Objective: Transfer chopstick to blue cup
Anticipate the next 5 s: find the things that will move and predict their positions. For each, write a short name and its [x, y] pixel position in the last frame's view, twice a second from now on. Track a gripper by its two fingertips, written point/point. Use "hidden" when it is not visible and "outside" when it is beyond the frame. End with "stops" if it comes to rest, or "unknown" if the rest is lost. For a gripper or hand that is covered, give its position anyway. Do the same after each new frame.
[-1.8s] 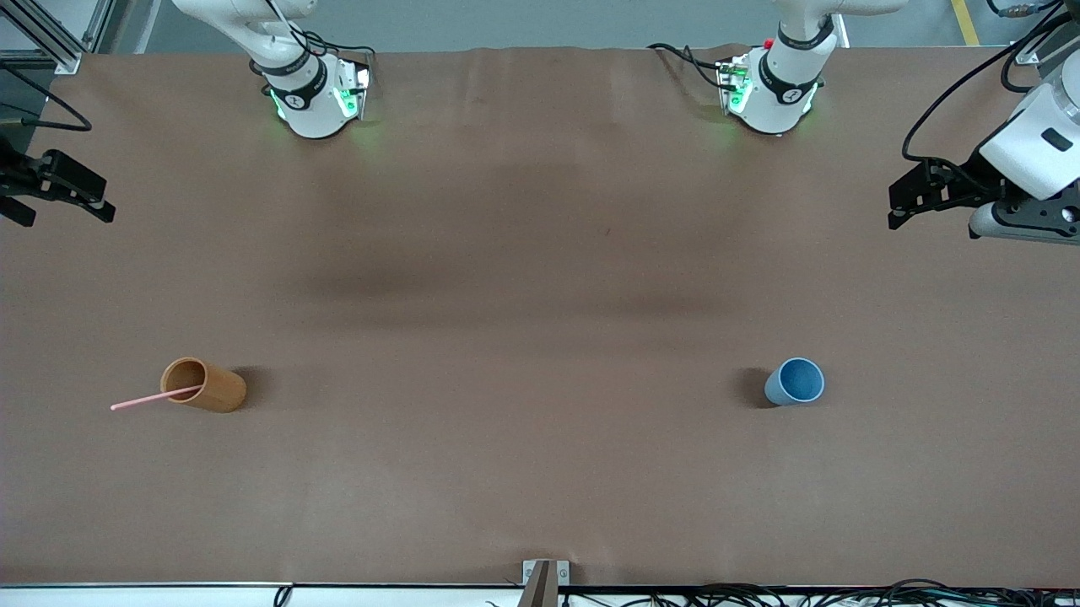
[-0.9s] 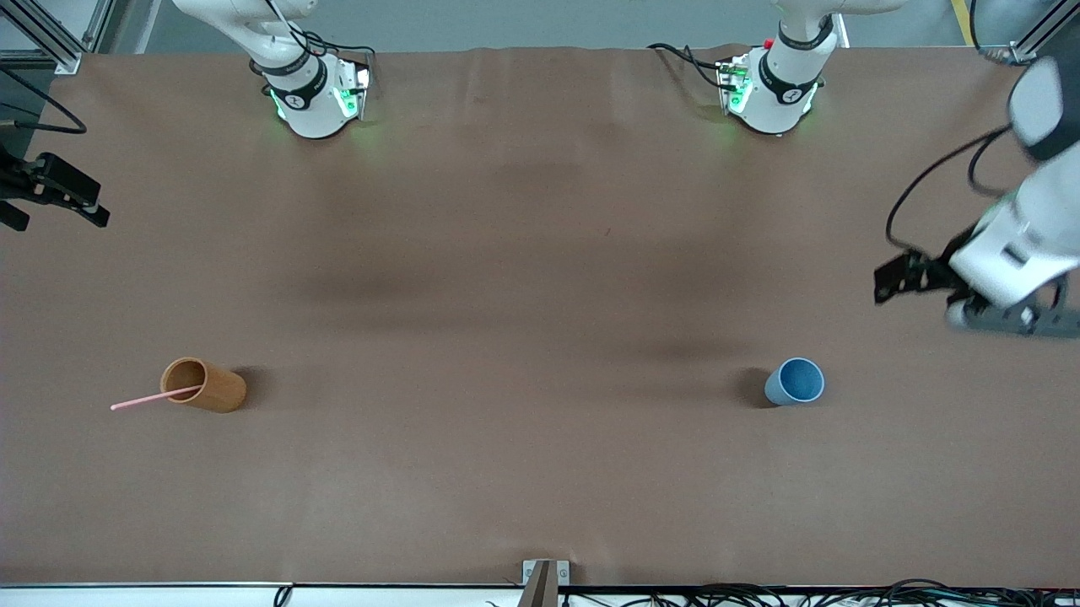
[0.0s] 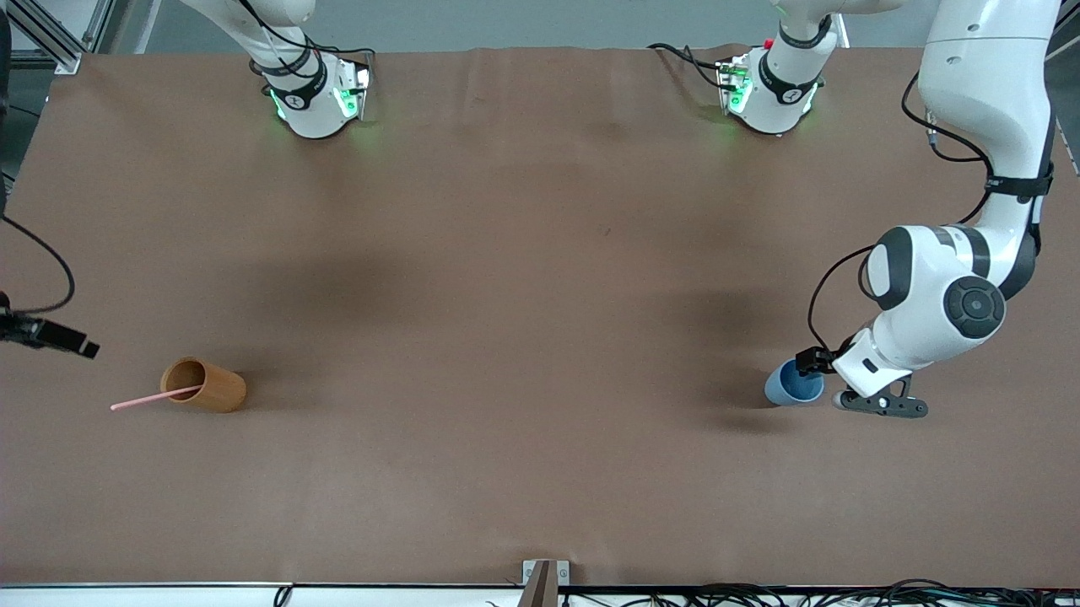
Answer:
blue cup: [795, 381] [782, 379] [769, 377] [731, 368] [587, 323] [559, 321] stops
pink chopstick: [169, 395] [169, 395] [169, 395] [169, 395] [169, 394] [169, 393] [168, 393] [167, 394] [127, 395] [122, 379] [260, 356]
robot's left gripper: [804, 370]/[854, 376] [799, 373]/[832, 376] [816, 382]/[818, 382] [756, 371]/[758, 371] [592, 312]/[595, 312] [576, 315]/[578, 315] [577, 318]/[580, 317] [569, 329]/[599, 324] [699, 330]/[758, 318] [847, 300]/[915, 303] [887, 273]/[959, 281]
robot's right gripper: [42, 342]/[92, 352] [38, 407]/[84, 417] [67, 413]/[98, 426] [75, 420]/[106, 423] [111, 417]/[124, 416] [126, 404]/[138, 403] [129, 403]/[136, 403] [128, 404]/[132, 404] [95, 408]/[99, 408] [52, 387]/[59, 385] [214, 360]/[221, 359]

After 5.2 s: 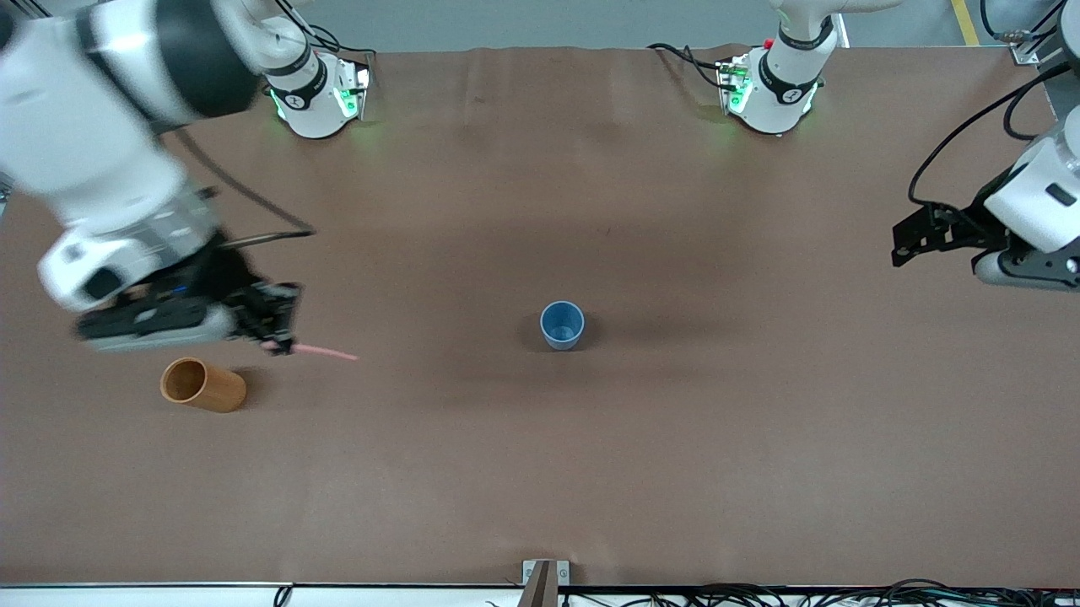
pink chopstick: [312, 349] [434, 322] [545, 298] [559, 300] [559, 314] [560, 335] [560, 344] stops
robot's left gripper: [898, 258]/[971, 266] [900, 230]/[974, 237] [907, 226]/[983, 234] [910, 226]/[985, 234] [906, 226]/[981, 234] [907, 226]/[983, 234] [904, 225]/[979, 234] [900, 225]/[975, 234] [908, 224]/[984, 232] stops
robot's right gripper: [281, 350]/[289, 349] [506, 285]/[513, 285] [537, 297]/[544, 297] [554, 296]/[560, 296] [555, 315]/[561, 314] [543, 319]/[568, 318] [490, 329]/[546, 331] [314, 310]/[379, 327] [113, 301]/[181, 318] [37, 227]/[109, 243] [34, 195]/[108, 208]

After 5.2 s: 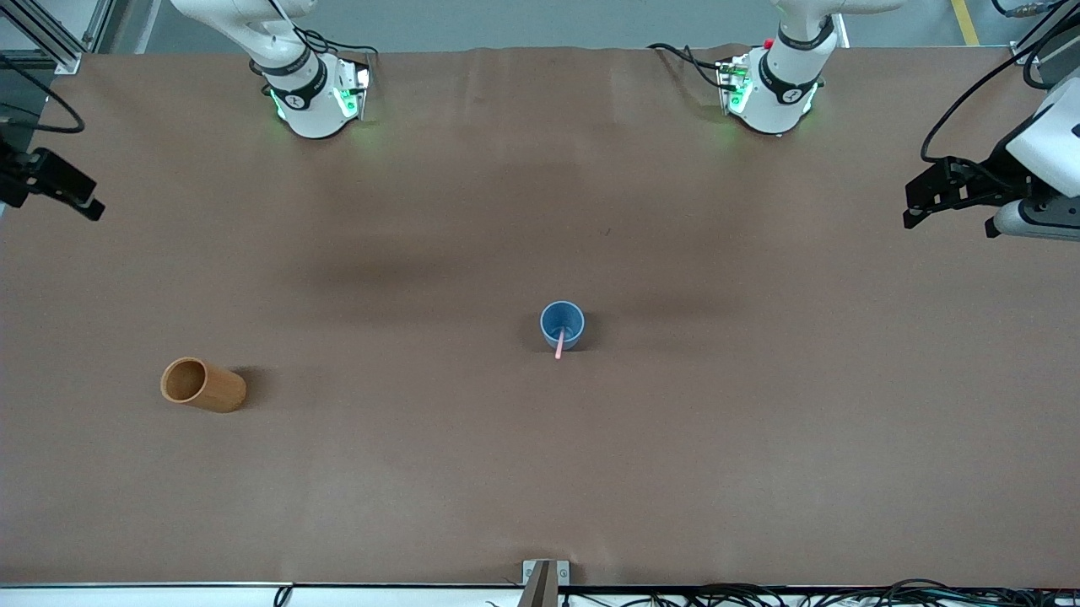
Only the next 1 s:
robot's right gripper: [26, 201]/[98, 214] [1, 220]/[68, 231] [20, 223]/[89, 230]

